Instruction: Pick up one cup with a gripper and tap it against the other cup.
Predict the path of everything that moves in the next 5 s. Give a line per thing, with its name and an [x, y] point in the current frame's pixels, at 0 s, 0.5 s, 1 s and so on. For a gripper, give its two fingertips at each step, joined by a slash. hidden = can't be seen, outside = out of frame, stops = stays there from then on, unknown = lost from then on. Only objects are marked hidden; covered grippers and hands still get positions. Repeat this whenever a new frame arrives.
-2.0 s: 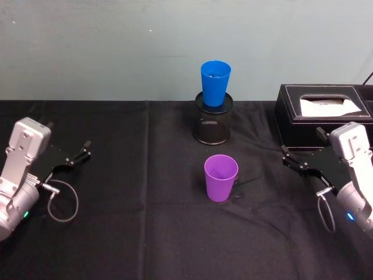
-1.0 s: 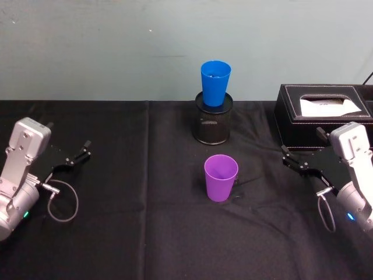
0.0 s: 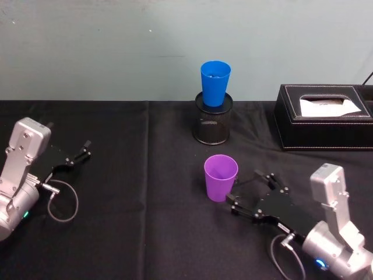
purple cup: [220, 177] [220, 177] [220, 177] [222, 162] [223, 147] [224, 137] [224, 132] [224, 126] stops
robot's right gripper: [227, 196]/[254, 173] [209, 184]/[235, 162] [203, 178]/[229, 157] [205, 176]/[226, 159] [207, 154]/[227, 138] [209, 118]/[230, 102] stops

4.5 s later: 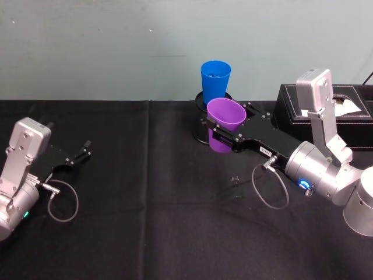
purple cup: [224, 124] [224, 125] [224, 126] [223, 127] [218, 116] [215, 105] [214, 95] [213, 88] [212, 85] stops
robot's right gripper: [209, 120]/[230, 104] [209, 120]/[230, 105] [209, 120]/[230, 104] [208, 123]/[229, 108] [208, 113]/[228, 99] [198, 100]/[218, 88] [199, 88]/[219, 76] [198, 81]/[218, 70] stops

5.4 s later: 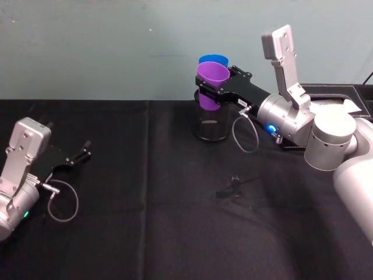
purple cup: [212, 85] [212, 85] [212, 85] [212, 85] [212, 85] [212, 85] [212, 85] [212, 85] [213, 95] [214, 122] [215, 149]
robot's right gripper: [198, 79]/[218, 68] [198, 80]/[218, 68] [198, 80]/[218, 68] [198, 80]/[218, 68] [198, 80]/[218, 68] [198, 79]/[218, 68] [198, 80]/[218, 68] [198, 79]/[218, 68] [198, 79]/[218, 68] [188, 89]/[207, 76] [194, 138]/[214, 123]

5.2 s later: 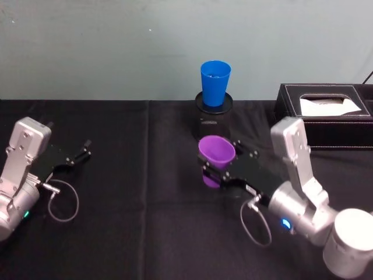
purple cup: [216, 160] [223, 171] [225, 175] stops
robot's right gripper: [199, 156]/[221, 140] [209, 174]/[231, 159] [209, 172]/[231, 158] [206, 174]/[233, 157] [201, 157]/[233, 137] [245, 132]/[282, 122] [254, 143]/[290, 136] stops

